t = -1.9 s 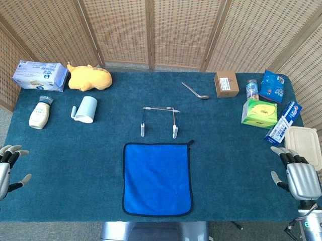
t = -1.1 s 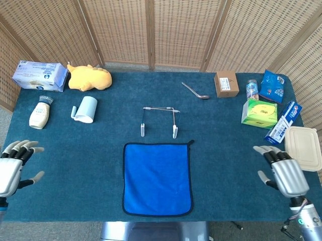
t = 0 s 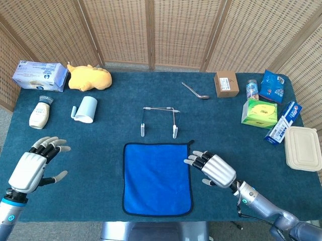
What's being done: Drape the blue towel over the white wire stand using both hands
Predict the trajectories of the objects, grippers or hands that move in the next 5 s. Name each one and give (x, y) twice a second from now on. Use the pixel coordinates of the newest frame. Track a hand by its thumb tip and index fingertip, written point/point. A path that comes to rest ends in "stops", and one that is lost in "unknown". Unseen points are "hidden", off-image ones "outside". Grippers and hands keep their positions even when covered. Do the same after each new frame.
left hand: (67, 172)/(70, 149) (68, 173)/(71, 150) (66, 173)/(69, 150) (66, 173)/(69, 150) (65, 173)/(69, 150) (65, 174)/(68, 151) (63, 174)/(65, 151) (62, 174)/(65, 151) (60, 173)/(64, 152) (73, 173)/(80, 156) (99, 176)/(111, 161)
right hand: (203, 180)/(184, 161) (198, 179)/(179, 162) (194, 178)/(174, 161) (194, 178)/(174, 161) (190, 178)/(171, 162) (187, 178)/(167, 162) (182, 177)/(162, 163) (179, 174)/(167, 167) (179, 175)/(172, 171) stops

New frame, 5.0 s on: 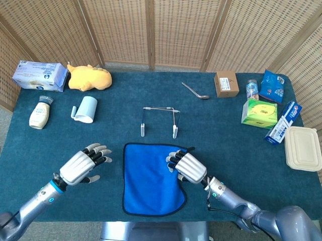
blue towel: (154, 179) (154, 179) (155, 179) (155, 179) (155, 178) (156, 178) (156, 177) (156, 177) (156, 174) (153, 167) (151, 150)
left hand: (99, 176)/(111, 161) (111, 180)/(127, 167) (116, 180)/(132, 168) (121, 179)/(137, 168) (126, 178)/(142, 167) (131, 176)/(145, 168) (133, 174)/(144, 170) (135, 172)/(140, 171) (131, 169)/(136, 169) (126, 162)/(132, 161) (121, 144)/(127, 142)
right hand: (178, 176)/(172, 172) (179, 176)/(172, 171) (180, 175)/(173, 171) (181, 174)/(174, 170) (182, 174)/(175, 169) (183, 173)/(176, 168) (184, 172)/(177, 168) (184, 172)/(178, 167) (184, 170)/(177, 165) (182, 165)/(175, 158) (181, 146)/(174, 138)

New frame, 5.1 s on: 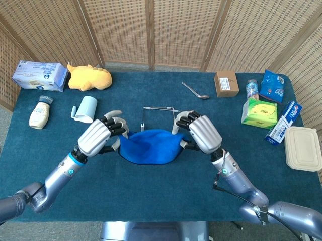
blue towel: (151, 147) (149, 126) (152, 116) (155, 109) (155, 108) (155, 109) (155, 111) (155, 112) (157, 113) stops
left hand: (120, 140)/(126, 138) (122, 115)/(130, 113) (127, 104)/(135, 103) (132, 98)/(139, 96) (134, 96)/(140, 94) (131, 97)/(138, 96) (128, 100)/(135, 98) (127, 102)/(133, 100) (129, 103)/(135, 101) stops
right hand: (181, 142)/(174, 134) (177, 118)/(170, 109) (177, 106)/(170, 97) (175, 98)/(169, 90) (176, 97)/(170, 89) (179, 99)/(173, 92) (180, 102)/(175, 94) (182, 103)/(176, 95) (184, 102)/(179, 95) stops

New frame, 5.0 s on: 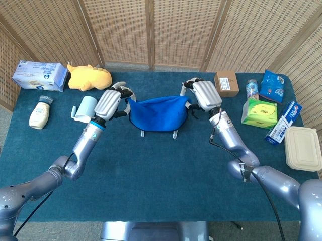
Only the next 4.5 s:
left hand: (129, 104)/(135, 102) (128, 108)/(135, 103) (126, 109)/(135, 91) (124, 110)/(132, 87) (119, 111)/(127, 86) (114, 110)/(121, 85) (100, 114)/(105, 89) (69, 132)/(71, 109) (44, 160)/(46, 138) (36, 173)/(36, 152)
right hand: (186, 103)/(181, 96) (188, 105)/(182, 98) (189, 107)/(180, 89) (192, 110)/(180, 87) (195, 111)/(184, 87) (202, 112)/(192, 87) (213, 112)/(206, 87) (231, 119)/(227, 101) (256, 137)/(253, 118) (269, 149)/(268, 128)

